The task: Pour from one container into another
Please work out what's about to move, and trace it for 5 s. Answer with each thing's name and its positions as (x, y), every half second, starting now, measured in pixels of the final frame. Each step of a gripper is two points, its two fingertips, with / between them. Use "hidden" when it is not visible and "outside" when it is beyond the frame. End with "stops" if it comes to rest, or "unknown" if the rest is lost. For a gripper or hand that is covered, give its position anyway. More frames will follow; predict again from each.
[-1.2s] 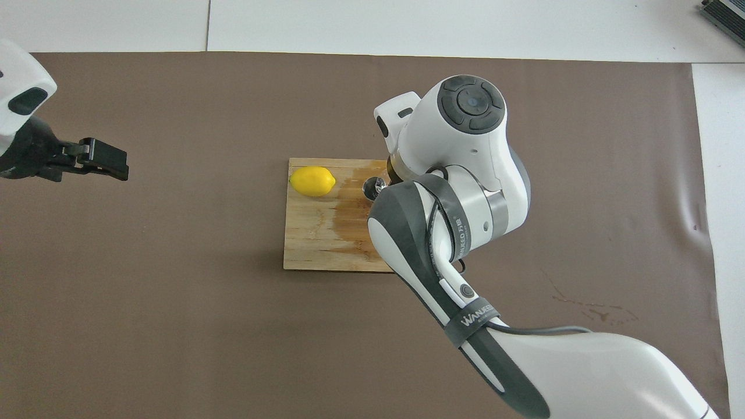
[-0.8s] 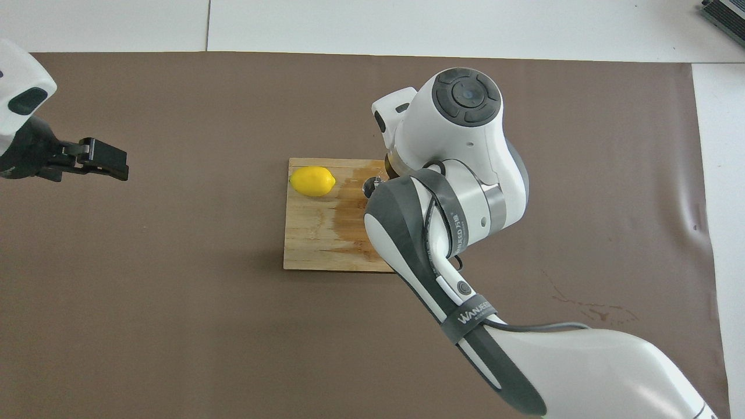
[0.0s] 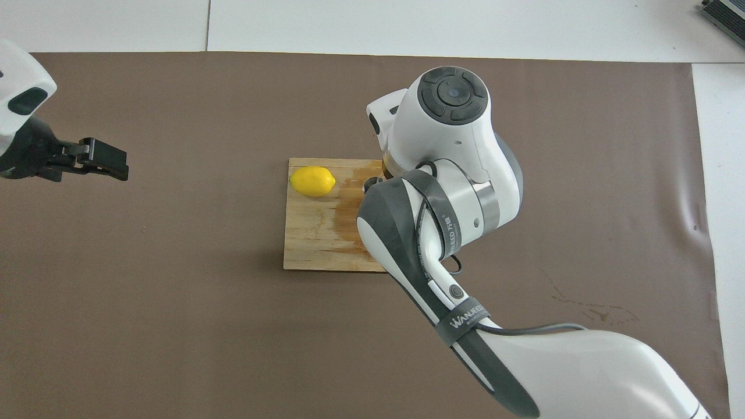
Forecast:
small clear glass: hidden hidden hidden (410, 147) (501, 139) (585, 162) (603, 187) (601, 197) (602, 192) (596, 194) (594, 196)
robot's right gripper: (395, 175)/(388, 198) (394, 173)/(387, 195) (390, 163)/(383, 186) (411, 143)/(402, 166) (501, 132)/(496, 156) (578, 152)/(574, 175) (602, 179)/(600, 201) (591, 187)/(590, 208) (596, 179)/(593, 199) (590, 182)/(586, 202) (587, 183)/(582, 203)

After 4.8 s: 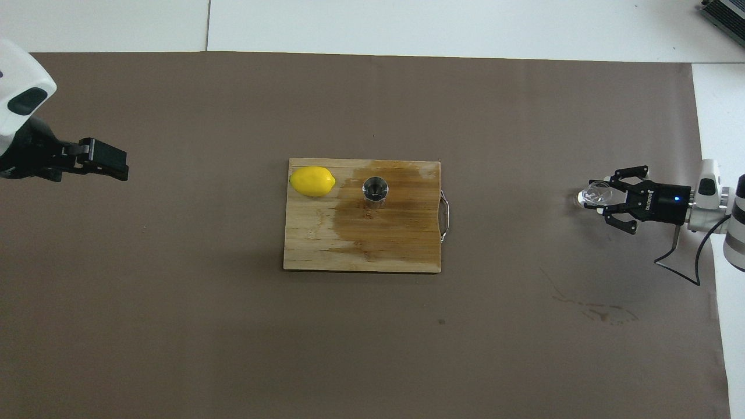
robot's right gripper: (588, 183)/(583, 203) (587, 182)/(581, 204) (580, 184)/(576, 209) (580, 185)/(576, 210) (595, 166)/(588, 206) (614, 154)/(605, 193) (644, 132)/(615, 155) (620, 137)/(572, 147) (693, 165)/(636, 160) (737, 194)/(674, 187) (735, 199)/(669, 197)

